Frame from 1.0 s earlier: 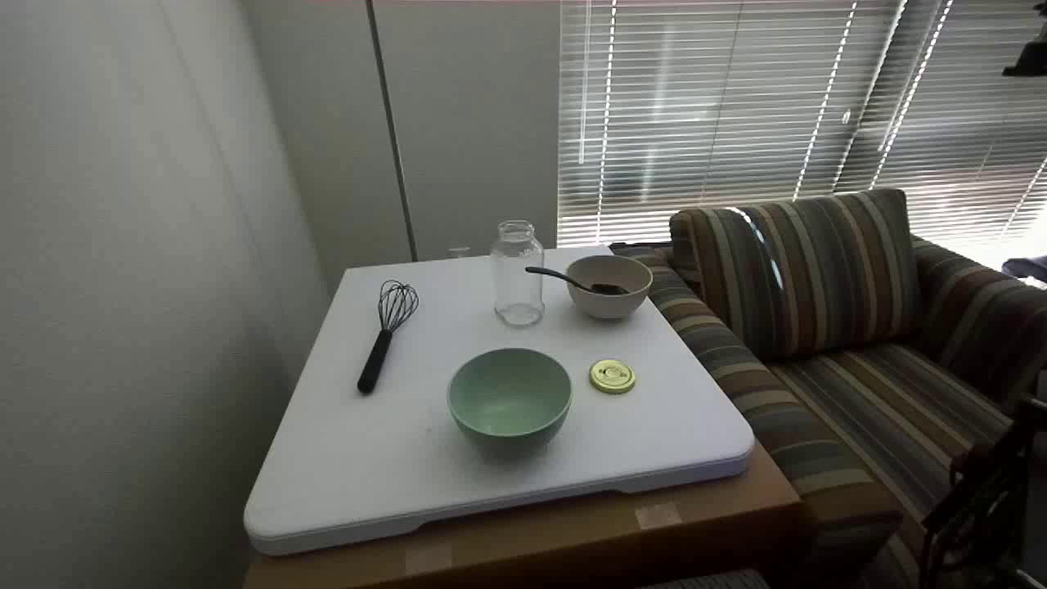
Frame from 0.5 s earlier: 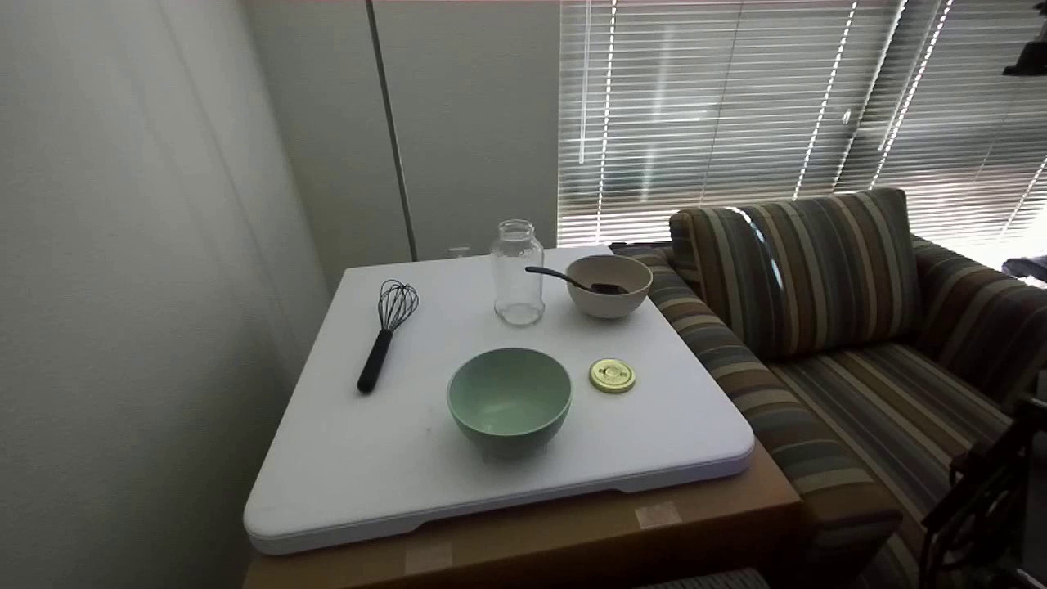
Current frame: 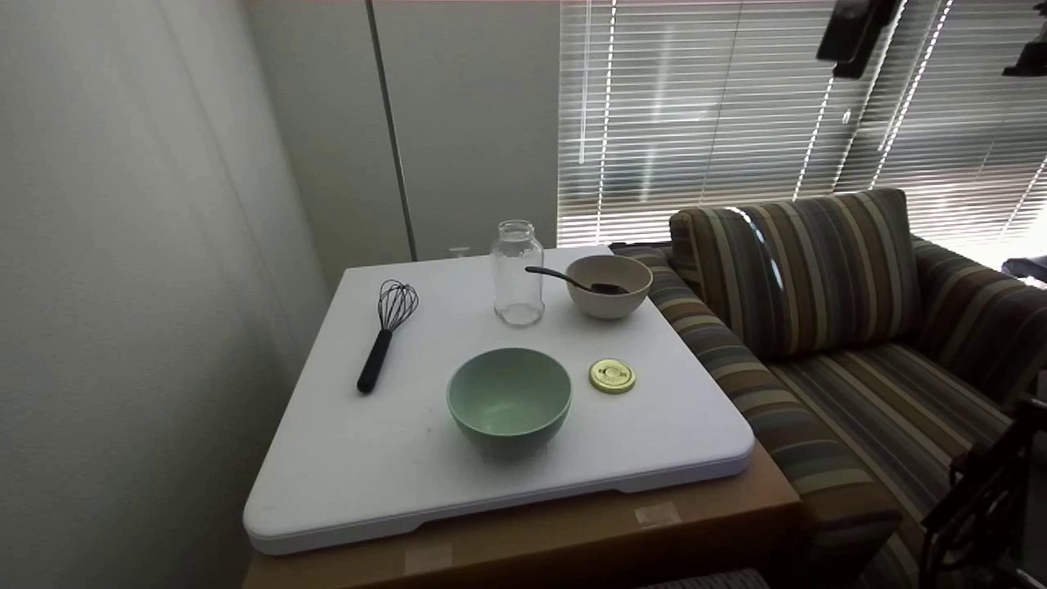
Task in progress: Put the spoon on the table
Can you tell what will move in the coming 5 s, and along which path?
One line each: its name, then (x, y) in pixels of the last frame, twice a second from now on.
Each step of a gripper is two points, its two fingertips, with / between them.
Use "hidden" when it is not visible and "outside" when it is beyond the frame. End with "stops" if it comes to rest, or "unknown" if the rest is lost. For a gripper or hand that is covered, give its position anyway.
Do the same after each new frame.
gripper: (844, 69)/(835, 54) (725, 176)/(706, 192) (694, 179)/(678, 197) (649, 182)/(652, 202) (640, 195)/(642, 216) (601, 252)/(603, 278) (583, 239)/(602, 266) (575, 243)/(594, 270) (549, 261)/(567, 285) (554, 239)/(574, 261) (559, 269)/(579, 291)

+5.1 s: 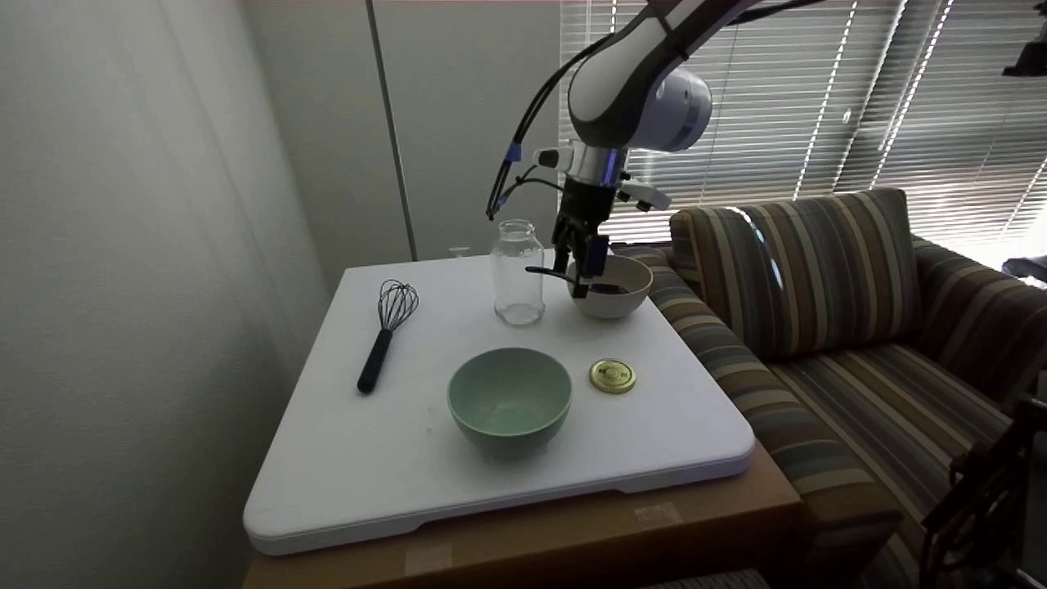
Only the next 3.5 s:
black spoon: (581, 283) (580, 283) (576, 283) (582, 250) (589, 216) (605, 267) (621, 318) (631, 352)
gripper: (559, 274)/(578, 296) (554, 277)/(569, 296) (555, 282)/(560, 288) (548, 250)/(549, 252) (558, 217)/(560, 219) (572, 286)/(573, 289) (592, 342)/(593, 345) (581, 344)/(586, 360)

